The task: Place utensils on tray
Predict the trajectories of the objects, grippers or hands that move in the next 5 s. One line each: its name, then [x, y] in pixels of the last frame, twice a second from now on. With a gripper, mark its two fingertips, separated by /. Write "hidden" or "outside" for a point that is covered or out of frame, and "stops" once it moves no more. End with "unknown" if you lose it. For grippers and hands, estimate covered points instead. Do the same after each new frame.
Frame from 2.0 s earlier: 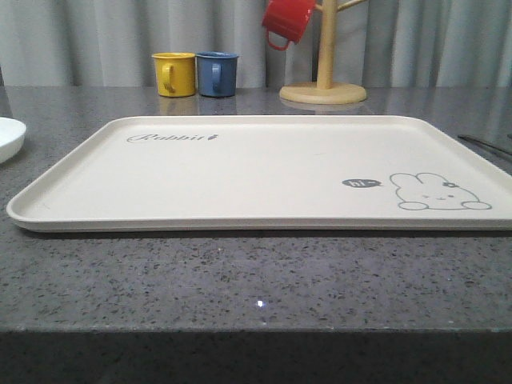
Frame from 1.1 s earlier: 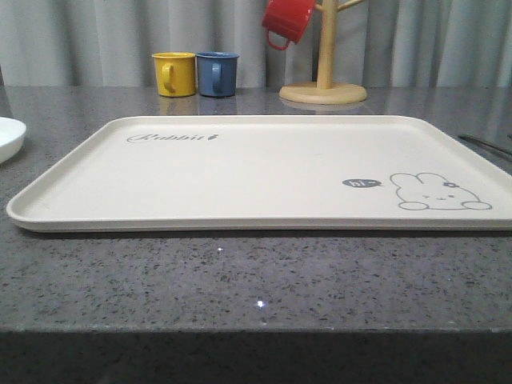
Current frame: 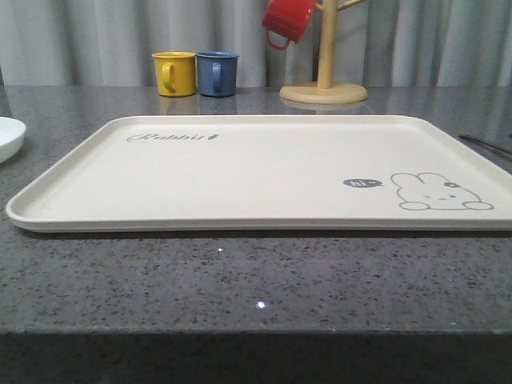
white plate: [10, 138] [10, 138] [10, 138] [10, 138] [10, 138] [7, 108] [33, 15] [168, 100] [184, 148] [185, 158] [186, 160]
robot's left gripper: outside outside outside outside outside/[8, 153] outside outside [240, 81]/[241, 81] [258, 144]/[259, 144] [257, 137]/[281, 147] [167, 27]/[174, 28]

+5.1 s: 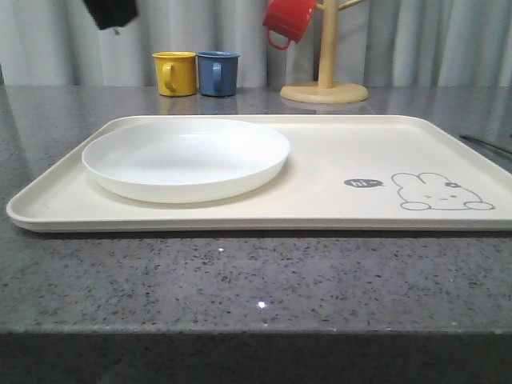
metal fork: [488, 145] [488, 145] [488, 145] [488, 145] [488, 145] [488, 145] [488, 145] [482, 108] [470, 53] [354, 129] [338, 167]
robot's left gripper: [117, 6]/[119, 6] outside outside outside stops
robot's right gripper: outside outside outside outside outside outside outside outside [479, 53]/[488, 53] [339, 115]/[347, 115] [328, 152]/[336, 152]

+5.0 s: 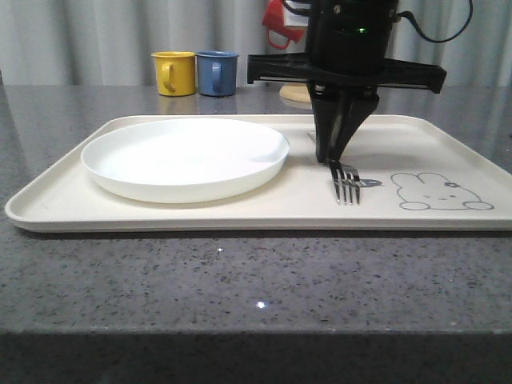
metal chopsticks: [510, 136] [510, 136] [510, 136] [510, 136] [510, 136] [498, 137] [463, 139] [428, 141] [404, 159] [399, 166] [397, 168]
robot's right gripper: [328, 152]/[336, 152] [319, 113]/[355, 114] outside outside outside outside outside [428, 110]/[445, 111] [396, 156]/[412, 157] [379, 143]/[416, 145] [470, 43]/outside

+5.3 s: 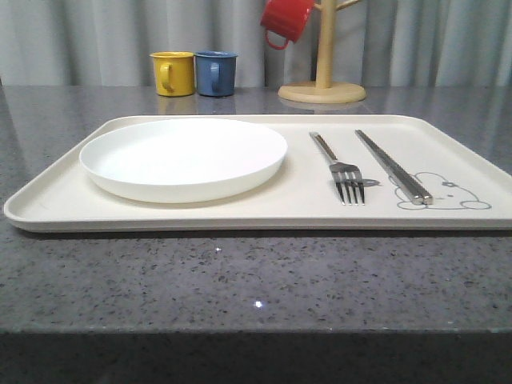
metal spoon: hidden hidden hidden hidden [458, 127] [454, 148] [452, 165] [454, 171] stops
robot's right gripper: outside outside outside outside [463, 85]/[471, 86] [435, 145]/[443, 145] [436, 155]/[443, 155] [431, 154]/[452, 154] [440, 21]/[461, 22] outside outside

